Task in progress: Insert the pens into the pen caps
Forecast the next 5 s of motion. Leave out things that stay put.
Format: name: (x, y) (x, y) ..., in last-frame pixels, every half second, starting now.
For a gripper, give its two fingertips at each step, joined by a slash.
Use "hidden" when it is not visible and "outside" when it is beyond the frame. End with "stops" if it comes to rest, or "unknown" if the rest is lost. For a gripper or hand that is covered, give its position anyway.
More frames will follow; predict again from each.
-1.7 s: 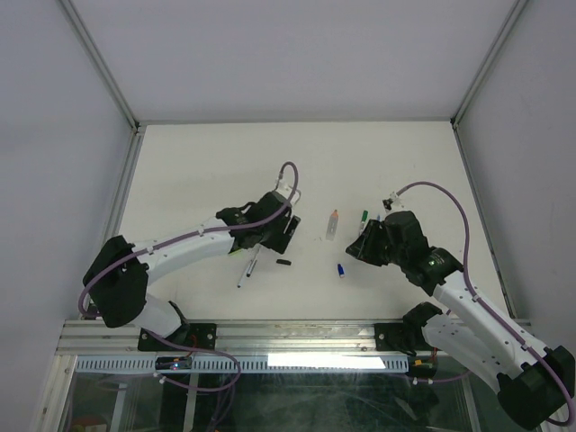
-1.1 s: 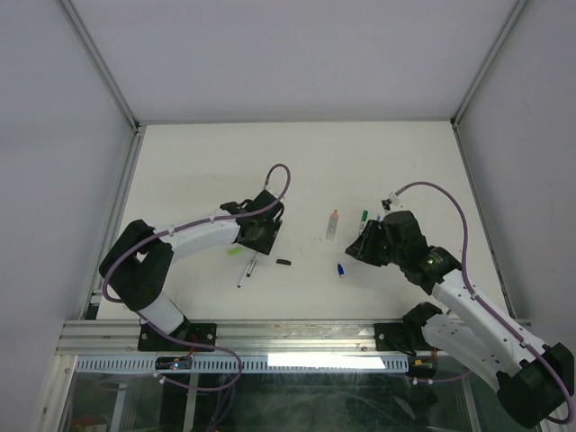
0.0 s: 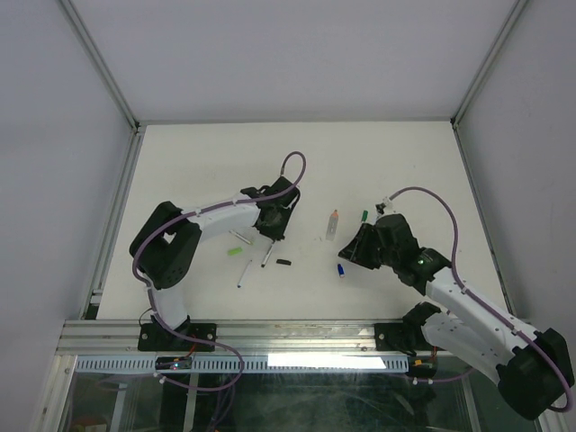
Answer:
white pen with black ends: (269, 252) (283, 244) (287, 242) (289, 241) (293, 237) (327, 238) (351, 245) (351, 246) (350, 244) (348, 244) (345, 247)
robot's left gripper: (274, 238)/(278, 239) (287, 229)/(290, 230) (291, 230)/(295, 231) (291, 230)/(295, 231) (286, 220)/(298, 221) (272, 241)/(287, 240) (275, 260)/(292, 254) (278, 262)/(294, 255) (276, 263)/(290, 257) (278, 261)/(286, 259) (277, 260)/(283, 259)
robot's right gripper: (340, 254)/(345, 256) (313, 253)/(319, 256) (289, 240)/(296, 244) (282, 241)/(284, 243) (286, 240)/(287, 240) (324, 236)/(325, 237) (346, 246)/(347, 247) (347, 250)/(348, 251) (345, 251)/(346, 251) stops

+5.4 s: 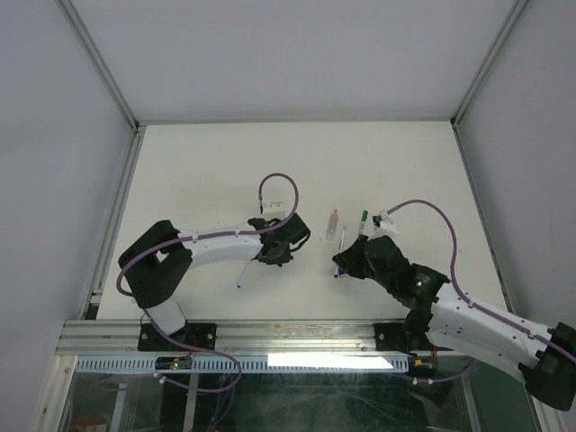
white pen with black ends: (340, 252) (319, 267) (297, 289) (289, 287) (288, 286) (287, 286) (286, 285) stops
robot's right gripper: (336, 258)/(337, 258) (315, 274)/(316, 274) (295, 296)/(296, 296) (287, 294)/(288, 294) (285, 293)/(285, 293) (285, 293)/(286, 293) (285, 294)/(285, 294) (284, 293)/(285, 293) (283, 292)/(284, 292) stops

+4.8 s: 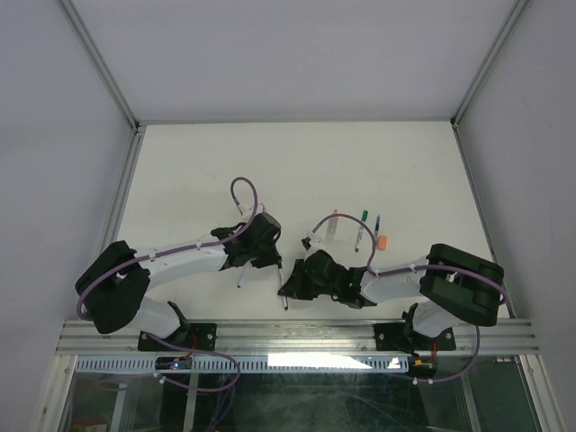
white pen with black ends: (283, 284) (287, 275) (294, 267) (295, 262) (298, 260) (300, 258) (304, 252) (311, 239) (316, 220) (320, 207) (323, 212)
black pen cap: (279, 262) (283, 255) (290, 245) (291, 240) (294, 236) (297, 235) (300, 229) (306, 216) (311, 198) (312, 185) (315, 191)
robot's left gripper: (277, 260)/(280, 259) (279, 261)/(281, 260) (273, 244)/(288, 239) (280, 222)/(299, 218) (294, 223)/(305, 221) (302, 226)/(307, 225) (304, 223)/(307, 223) (312, 207)/(315, 207) (315, 191)/(319, 190) (315, 175)/(318, 175) (314, 178)/(318, 177)
robot's right gripper: (281, 291)/(281, 291) (285, 281)/(286, 281) (295, 274)/(295, 274) (291, 269)/(292, 269) (293, 266)/(294, 265) (296, 261)/(297, 261) (299, 256)/(300, 256) (311, 237)/(312, 237) (315, 216)/(316, 216) (316, 200)/(317, 200) (319, 202)/(320, 202)

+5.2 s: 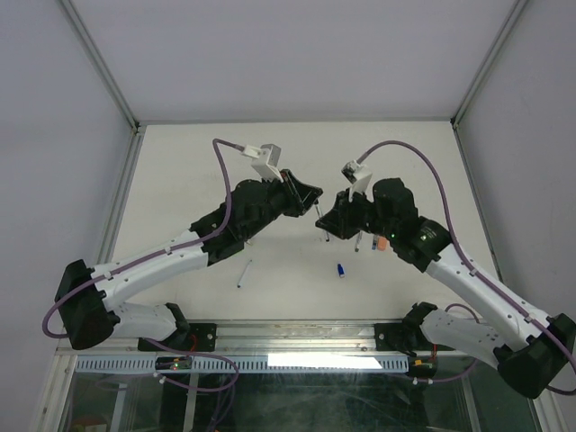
white pen with black ends: (322, 220) (322, 235) (329, 236) (345, 233) (351, 230) stops
black pen cap: (316, 199) (320, 211) (323, 213) hidden hidden hidden hidden hidden (352, 212) stops
robot's left gripper: (319, 193)/(322, 193) (314, 229)/(326, 231) (285, 212)/(301, 213) (254, 211)/(273, 212) (240, 225)/(260, 226) (240, 225)/(260, 226) (238, 224)/(259, 225) (234, 229)/(255, 229) (219, 229)/(239, 224) (216, 233)/(232, 227) (220, 231)/(231, 227)
robot's right gripper: (319, 218)/(320, 217) (317, 239)/(318, 239) (331, 242)/(332, 242) (348, 232)/(350, 233) (351, 236)/(352, 236) (349, 231)/(352, 232) (349, 231)/(354, 233) (348, 218)/(355, 220) (350, 240)/(358, 241) (352, 250)/(360, 252) (352, 250)/(360, 252)

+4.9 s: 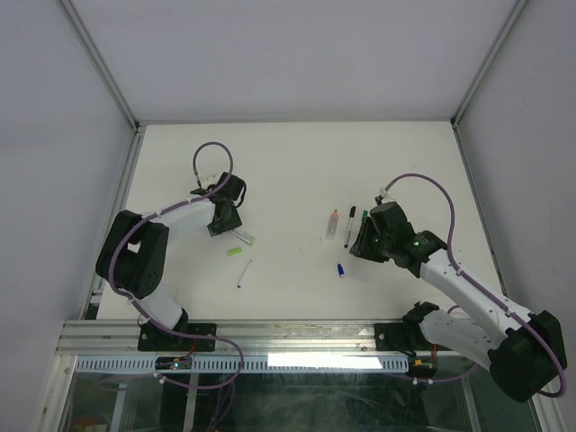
white pen with lime green end: (238, 235) (232, 238) (238, 238) (268, 245) (297, 253) (301, 254) (303, 254) (308, 255) stops
robot's left gripper: (219, 232)/(232, 227) (224, 229)/(229, 227) (231, 226)/(235, 225) (265, 231)/(269, 230) (295, 240)/(299, 239) (299, 242)/(303, 241) (294, 244)/(305, 242) (244, 241)/(256, 234) (218, 255)/(233, 240) (217, 256)/(227, 243) (222, 259)/(229, 250)
robot's right gripper: (352, 251)/(360, 252) (352, 252)/(360, 254) (352, 251)/(360, 253) (330, 251)/(339, 253) (297, 258)/(308, 259) (296, 259)/(302, 260) (299, 258)/(299, 258) (305, 261)/(305, 261) stops

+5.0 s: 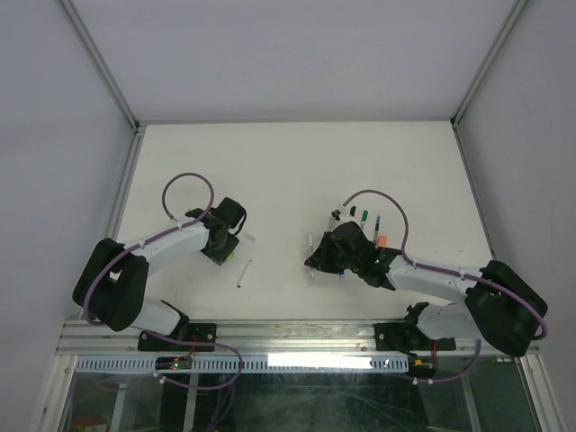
white pen with lime green end: (311, 256) (313, 256) (314, 256) (323, 253) (343, 252) (344, 253) (344, 254) (327, 259) (312, 271) (307, 277) (325, 270)
lime green pen cap: (226, 256) (227, 255) (230, 251) (259, 246) (285, 250) (286, 250) (286, 249) (285, 251) hidden hidden hidden
robot's left gripper: (222, 259)/(229, 250) (222, 256)/(225, 252) (228, 249)/(230, 247) (269, 242)/(272, 241) (285, 248)/(289, 248) (283, 248)/(290, 249) (285, 247)/(287, 247) (286, 249)/(288, 249) (294, 248)/(296, 248) (292, 248)/(294, 248) (288, 247)/(293, 246)
robot's right gripper: (308, 262)/(308, 262) (310, 263)/(310, 263) (311, 262)/(311, 262) (318, 258)/(318, 258) (337, 257)/(338, 258) (338, 259)/(339, 259) (339, 260)/(339, 260) (323, 265)/(323, 265) (304, 282)/(304, 282) (304, 284)/(305, 284) (332, 268)/(333, 268)

